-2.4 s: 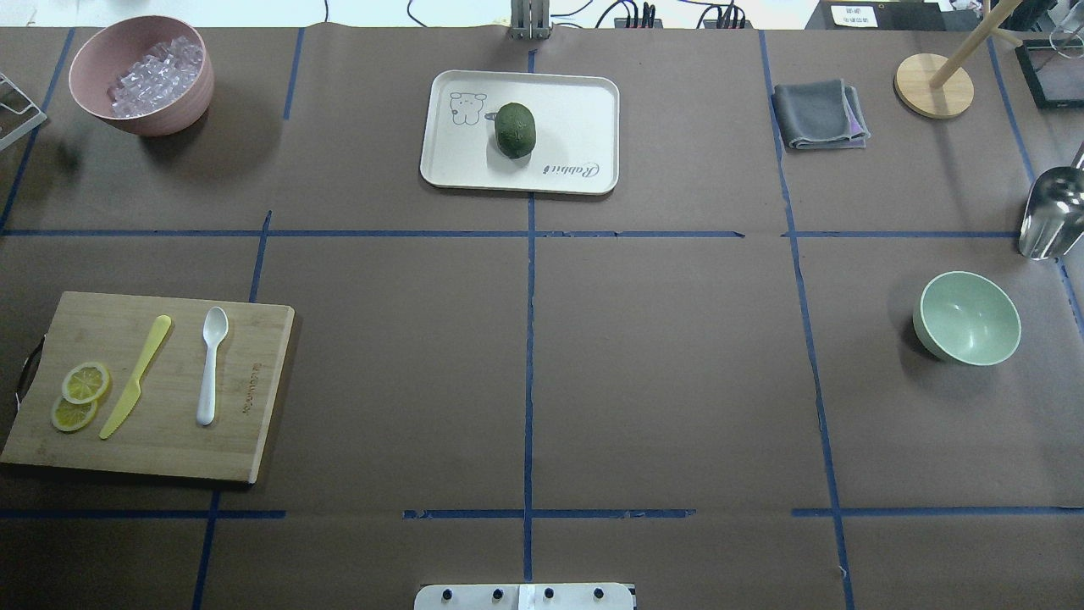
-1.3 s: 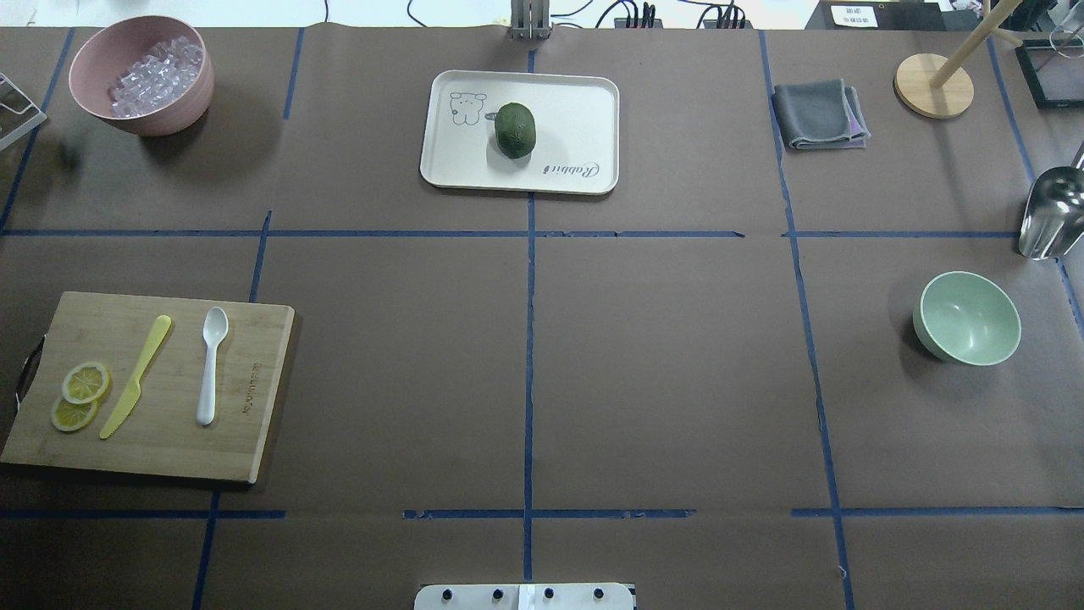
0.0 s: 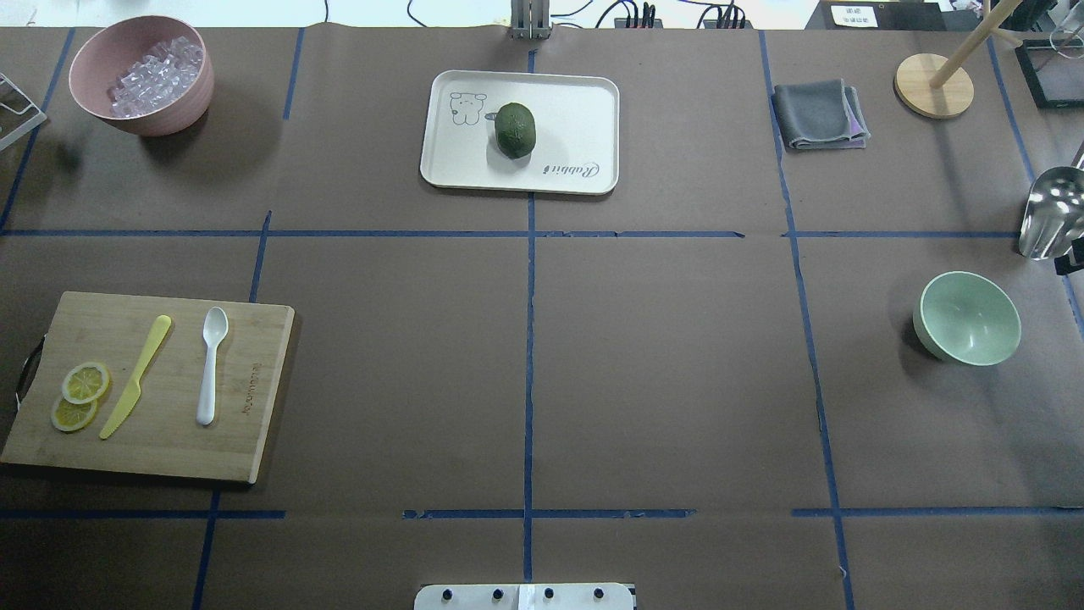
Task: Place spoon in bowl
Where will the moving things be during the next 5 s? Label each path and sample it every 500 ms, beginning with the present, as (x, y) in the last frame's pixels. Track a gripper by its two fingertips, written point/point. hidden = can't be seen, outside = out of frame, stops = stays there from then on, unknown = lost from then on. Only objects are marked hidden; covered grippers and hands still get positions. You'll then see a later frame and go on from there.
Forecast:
light green bowl: (967, 319) (967, 319) (967, 319) (966, 318) (952, 314) (853, 285) (750, 264) (628, 297) (527, 326) stops
robot's right gripper: (1058, 269)/outside (1001, 298)/(1062, 300) (984, 309)/(1044, 310) (985, 317)/(1027, 316) (996, 318)/(998, 318) (943, 283)/(945, 283) (784, 273)/(787, 273) (618, 323)/(621, 324) (571, 337)/(574, 338) (568, 340)/(571, 340) (559, 338)/(581, 343)

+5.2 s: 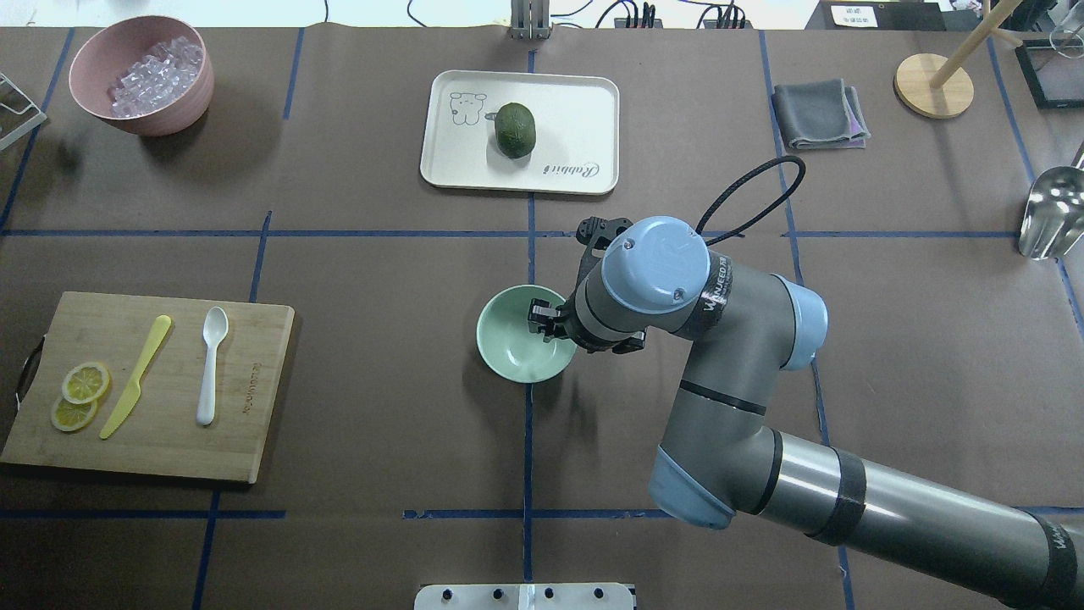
robot's left gripper: outside outside outside outside/(44, 261) (104, 310)/(172, 304) (167, 331)/(228, 328) (180, 343)/(236, 341) (185, 347)/(239, 346) (190, 351)/(241, 350) (202, 353)/(229, 352) (208, 353)/(217, 353)
robot's right gripper: (552, 335)/(587, 344) (538, 330)/(600, 345) (566, 303)/(629, 319) (650, 267)/(720, 273) (768, 226)/(841, 224) (900, 213)/(971, 200) (935, 215)/(1007, 200) stops

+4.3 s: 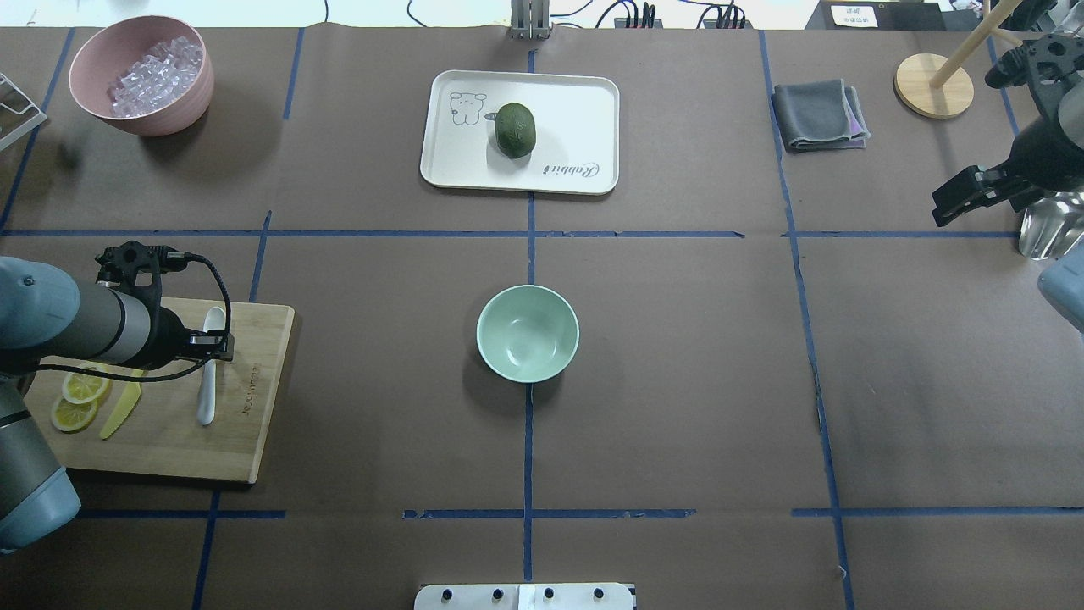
white plastic spoon: (210, 361) (208, 362) (218, 360) (343, 341) (469, 342) (504, 345) (518, 349) (532, 353) stops
robot's left gripper: (197, 352)/(234, 352) (209, 353)/(219, 353) (211, 353)/(221, 353) (343, 331)/(354, 330) (476, 328)/(487, 325) (512, 339)/(522, 336) (530, 346)/(542, 343) (503, 349)/(562, 334) (491, 339)/(558, 320) (352, 273)/(422, 266) (119, 214)/(190, 221)
robot's right gripper: (939, 220)/(1010, 206) (937, 220)/(1008, 207) (936, 220)/(1008, 207) (940, 224)/(1011, 211) (943, 227)/(1014, 214) (945, 229)/(1017, 216) (945, 229)/(1017, 216) (945, 228)/(1016, 216) (946, 228)/(1017, 215) (1011, 224)/(1081, 209) outside

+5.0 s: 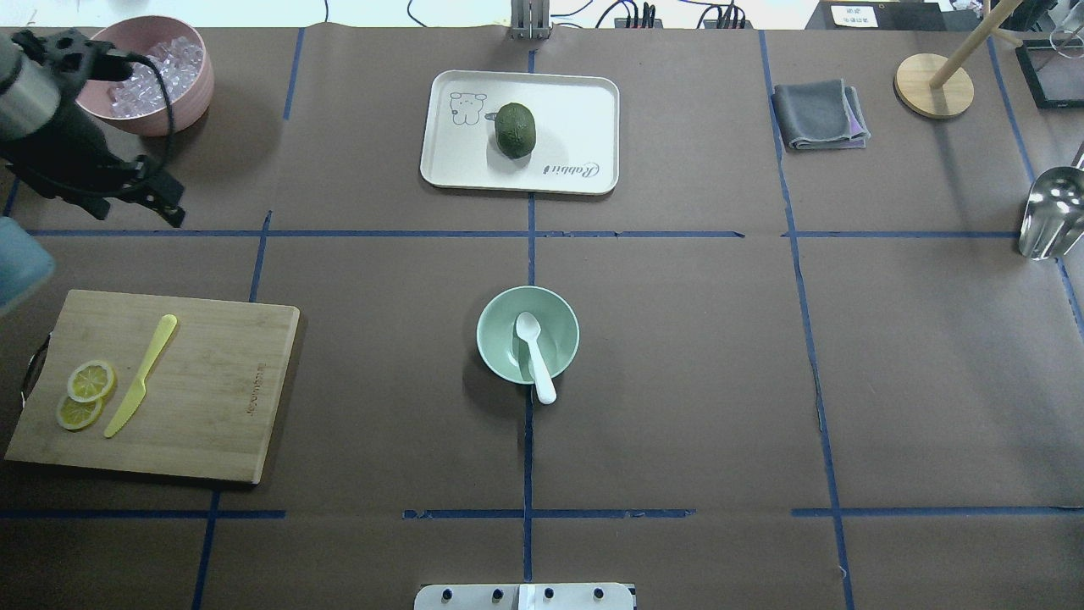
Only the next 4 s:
robot's left gripper: (102, 211)/(172, 219) outside outside outside outside stops

